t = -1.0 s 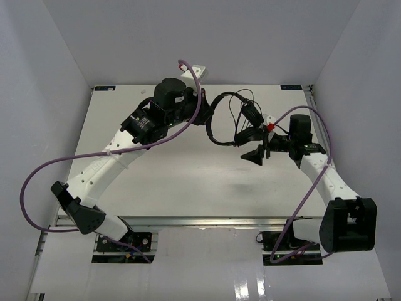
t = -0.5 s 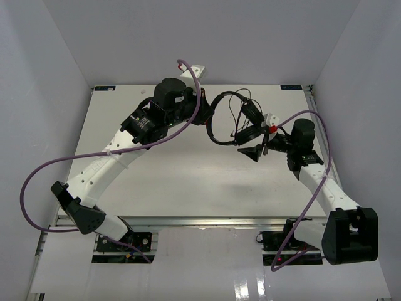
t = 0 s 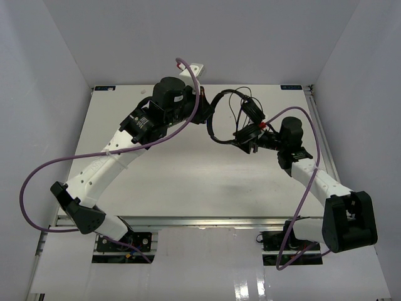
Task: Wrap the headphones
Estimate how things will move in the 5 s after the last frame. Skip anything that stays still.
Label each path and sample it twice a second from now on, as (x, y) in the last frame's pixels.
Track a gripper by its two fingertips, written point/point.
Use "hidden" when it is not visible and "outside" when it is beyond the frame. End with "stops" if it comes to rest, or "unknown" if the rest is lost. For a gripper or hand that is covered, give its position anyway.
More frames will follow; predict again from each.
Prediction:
black wired headphones: (236, 117) (231, 109) (230, 108) (223, 131) (220, 154) (220, 159) stops
robot's left gripper: (214, 110)/(214, 110) (207, 106)/(207, 106) (206, 104)/(206, 104) (201, 128)/(201, 128) (199, 152)/(199, 152) (200, 157)/(200, 157) (200, 159)/(200, 159) (200, 160)/(200, 160) stops
robot's right gripper: (230, 142)/(232, 134) (232, 136)/(232, 136) (233, 145)/(233, 145) (234, 156)/(234, 155) (226, 174)/(226, 174) (220, 179)/(220, 176) (220, 168)/(220, 161) (220, 179)/(217, 163) (214, 188)/(207, 175) (208, 187)/(206, 183) (208, 176)/(208, 176)

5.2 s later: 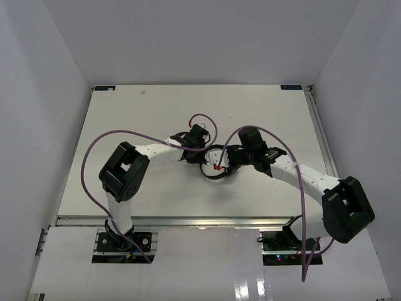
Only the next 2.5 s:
robot's left gripper: (202, 162)/(202, 162) (201, 162)/(201, 162) (201, 162)/(201, 162) (200, 160)/(203, 160) (195, 143)/(212, 145) (181, 155)/(195, 168)
robot's right gripper: (217, 160)/(217, 160) (221, 155)/(221, 155) (221, 156)/(223, 151) (224, 166)/(226, 151) (239, 170)/(246, 149) (256, 149)/(275, 140)

